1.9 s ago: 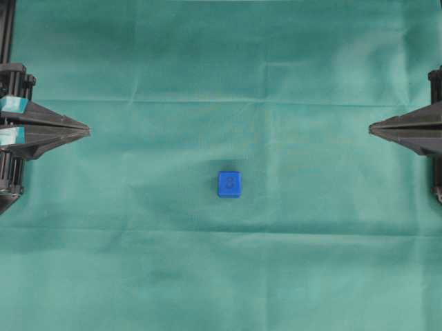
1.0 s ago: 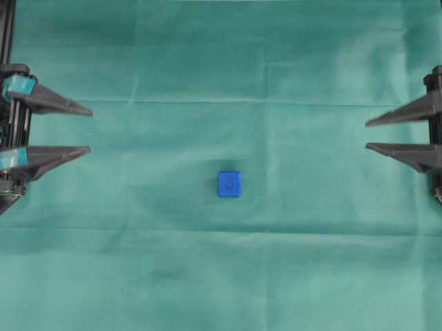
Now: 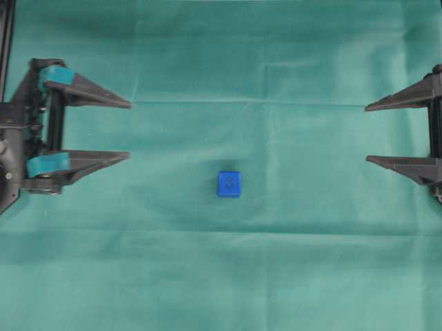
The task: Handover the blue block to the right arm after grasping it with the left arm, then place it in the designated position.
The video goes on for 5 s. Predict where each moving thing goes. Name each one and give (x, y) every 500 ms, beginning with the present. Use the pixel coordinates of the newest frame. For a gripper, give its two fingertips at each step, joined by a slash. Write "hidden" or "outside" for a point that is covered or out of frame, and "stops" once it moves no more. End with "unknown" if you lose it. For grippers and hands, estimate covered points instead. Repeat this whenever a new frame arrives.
robot's left gripper: (136, 95)/(130, 163) (222, 96)/(221, 165) (240, 100)/(239, 167) (236, 116)/(236, 179) (234, 122)/(235, 183) (235, 122)/(235, 183) (234, 122)/(235, 183) (234, 122)/(235, 183) (239, 126)/(239, 186) (239, 141)/(240, 195) (246, 152)/(247, 202)
robot's right gripper: (375, 166)/(368, 105) (373, 167)/(365, 106) (372, 167)/(364, 106) (371, 167)/(364, 106) (371, 167)/(364, 106) (371, 167)/(364, 106) (369, 168)/(362, 107) (370, 168)/(362, 107) (369, 168)/(362, 107) (367, 169)/(360, 108) (365, 169)/(359, 109)

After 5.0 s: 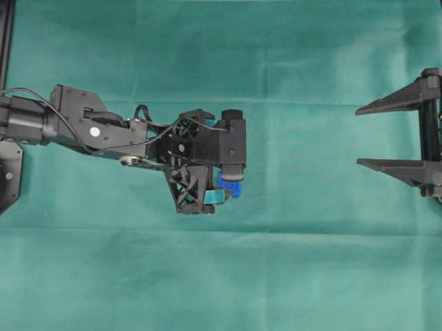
blue block: (229, 184) (229, 184) (229, 184) (230, 182) (225, 177) (220, 157) (217, 145) (215, 137) stops
robot's left gripper: (246, 153)/(247, 203) (247, 158)/(248, 206) (245, 164)/(246, 209) (246, 175)/(247, 197) (240, 171)/(240, 193) (238, 147)/(238, 174) (234, 125)/(235, 156) stops

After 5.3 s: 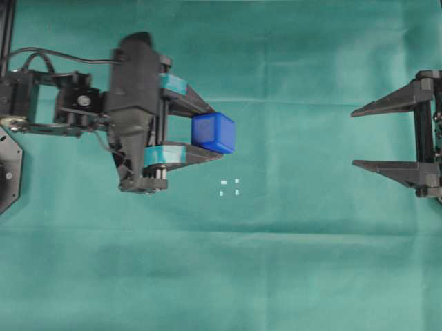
blue block: (213, 133) (202, 128) stops
robot's left gripper: (230, 119)/(230, 150) (218, 114)/(218, 145) stops
robot's right gripper: (360, 171)/(354, 112) (361, 171)/(354, 111) (361, 171)/(354, 111) (360, 170)/(354, 106) (359, 169)/(360, 108) (357, 162)/(364, 122) (357, 162)/(365, 122) (357, 162)/(365, 122) (354, 163)/(362, 123) (324, 170)/(325, 131) (271, 170)/(261, 135)

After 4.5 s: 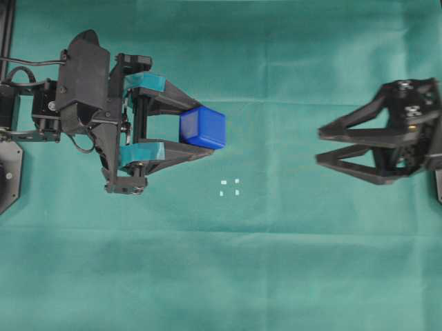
blue block: (202, 128) (202, 128) (202, 128) (202, 126) (202, 125) (202, 123) (202, 123) (204, 123) (243, 113) (247, 115) (251, 143)
robot's left gripper: (218, 114)/(218, 145) (218, 114)/(217, 145) (218, 114)/(218, 146) (217, 116)/(217, 147) (216, 116)/(216, 147) (216, 116)/(215, 147) (217, 106)/(215, 173) (213, 105)/(211, 173) (191, 106)/(187, 174) stops
robot's right gripper: (321, 170)/(321, 131) (267, 170)/(257, 135) (215, 164)/(197, 132) (196, 163)/(175, 131) (194, 150)/(181, 131) (195, 148)/(181, 129) (195, 148)/(181, 128) (199, 148)/(186, 129) (242, 142)/(232, 121) (244, 146)/(235, 122) (244, 171)/(237, 131)

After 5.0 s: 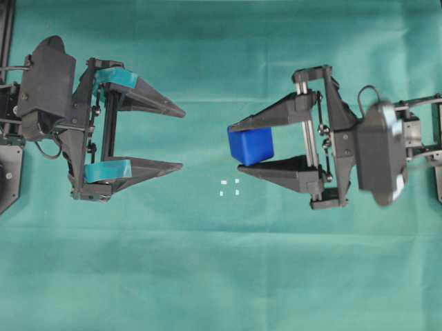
blue block: (251, 143) (256, 142) (259, 142) (259, 141) (259, 141) (259, 141) (259, 141) (262, 139) (279, 134) (277, 138) (268, 149)
robot's right gripper: (244, 171)/(237, 131) (249, 168)/(246, 129) (250, 167)/(247, 128) (250, 167)/(247, 128) (250, 167)/(247, 128) (250, 167)/(247, 128) (249, 167)/(247, 128) (251, 165)/(249, 127) (266, 155)/(271, 121) (267, 157)/(272, 123) (252, 171)/(257, 140)

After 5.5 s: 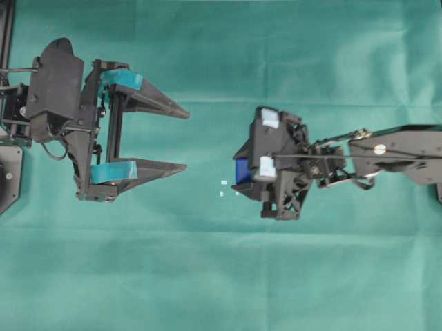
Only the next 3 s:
blue block: (248, 171) (239, 178) (230, 185) (229, 183) (229, 183) (226, 181) (224, 179)
robot's right gripper: (234, 193)/(237, 164) (218, 202)/(221, 175) (216, 205)/(219, 179) (217, 204)/(220, 177) (217, 204)/(219, 178) (210, 212)/(215, 171) (211, 211)/(216, 168)

